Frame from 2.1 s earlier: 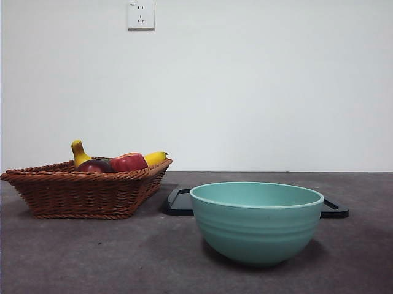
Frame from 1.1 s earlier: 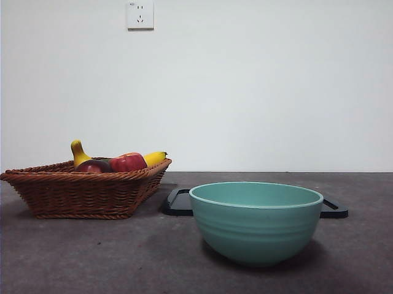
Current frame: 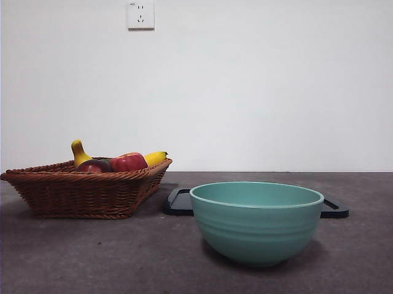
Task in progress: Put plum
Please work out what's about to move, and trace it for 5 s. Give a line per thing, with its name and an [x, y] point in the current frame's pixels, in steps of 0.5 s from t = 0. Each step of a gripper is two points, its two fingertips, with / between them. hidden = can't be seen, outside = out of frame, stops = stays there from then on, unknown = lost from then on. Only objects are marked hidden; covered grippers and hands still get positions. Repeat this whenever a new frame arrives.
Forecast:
dark red plum: [94, 177] [94, 177] [94, 177] [94, 177] [91, 168] [190, 70] [246, 183] [244, 207] [247, 211] stops
left gripper: outside outside [39, 92]/[80, 72] [72, 169]/[108, 162] [76, 173]/[111, 171] [180, 88]/[211, 68] [233, 192]/[274, 194] [234, 211]/[281, 210] [215, 111]/[262, 95] [107, 30]/[146, 14] [47, 47]/[72, 0]

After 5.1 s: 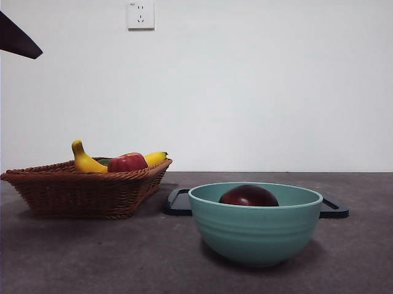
dark red plum: [248, 211] [248, 211] [248, 211] [245, 199] [246, 140] [241, 175] stops
teal bowl: [255, 223] [255, 223] [254, 223] [250, 211] [248, 148] [245, 182] stops
left gripper: [39, 56]/[61, 0] [39, 56]/[61, 0] [39, 56]/[61, 0] [39, 56]/[61, 0] [39, 56]/[61, 0] [39, 56]/[61, 0] [39, 56]/[61, 0] [43, 53]/[65, 0] [47, 49]/[69, 0] [47, 49]/[69, 0] [79, 57]/[110, 6]
right gripper: outside outside [279, 177]/[314, 188] [277, 198]/[288, 199] [274, 142]/[282, 144] [269, 175]/[276, 176] [264, 159]/[286, 164] [302, 48]/[325, 60] [352, 20]/[373, 41] [370, 37]/[389, 62] [370, 37]/[389, 62]

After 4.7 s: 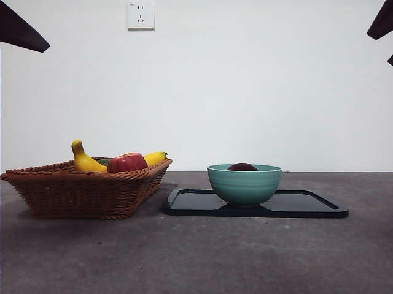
dark red plum: [243, 177] [243, 177] [243, 177] [242, 177] [241, 177] [241, 178] [241, 165] [224, 83] [128, 28] [92, 103] [88, 167]
left gripper: [47, 49]/[69, 0] [95, 61]/[129, 10] [195, 87]/[230, 63] [224, 147]/[258, 139] [230, 176]/[262, 171] [233, 179]/[258, 176] [233, 166]/[255, 165] [211, 81]/[236, 78] [115, 27]/[141, 22] [79, 100]/[105, 95] [74, 168]/[104, 166]

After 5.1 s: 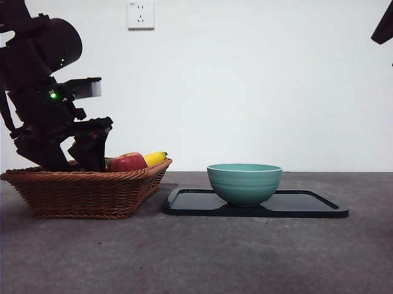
teal bowl: [244, 184] [244, 184] [244, 184] [244, 184] [244, 184] [244, 184] [244, 184] [246, 181] [257, 86] [258, 108] [260, 170]
left gripper: [73, 180]/[103, 179] [80, 73]/[111, 47] [48, 30]/[74, 0] [36, 32]/[61, 0] [36, 32]/[61, 0] [35, 33]/[61, 0] [31, 35]/[57, 0] [26, 38]/[50, 0] [22, 39]/[46, 0] stops
right gripper: [375, 41]/[392, 66] [376, 43]/[392, 67] [376, 43]/[392, 67] [368, 44]/[387, 68] [312, 63]/[345, 81] [273, 129]/[302, 137] [267, 173]/[289, 178] [271, 175]/[277, 176] [286, 81]/[292, 83] [290, 97]/[298, 98] [290, 155]/[300, 157]

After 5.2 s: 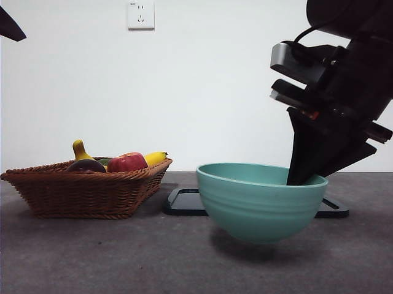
teal bowl: [262, 202] [254, 220] [250, 224] stops
left gripper: [22, 39]/[46, 0] [22, 39]/[46, 0] [22, 39]/[46, 0] [22, 39]/[46, 0] [22, 39]/[46, 0] [31, 20]/[40, 6] [33, 15]/[39, 8] outside outside outside outside
right gripper: [289, 186]/[300, 189] [278, 202]/[301, 207] [273, 119]/[304, 131] [321, 15]/[351, 42] [350, 0]/[377, 28] [361, 4]/[371, 15] [363, 5]/[368, 12] stops

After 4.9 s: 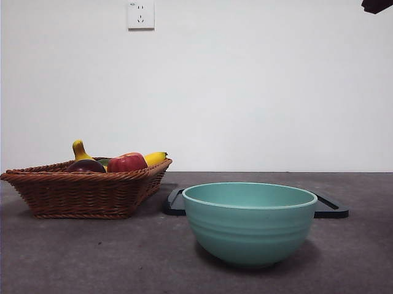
right gripper: [363, 5]/[368, 12] [363, 5]/[368, 12] [363, 5]/[368, 12] [362, 5]/[368, 12] [362, 5]/[368, 12] [367, 1]/[373, 5] outside outside outside outside outside

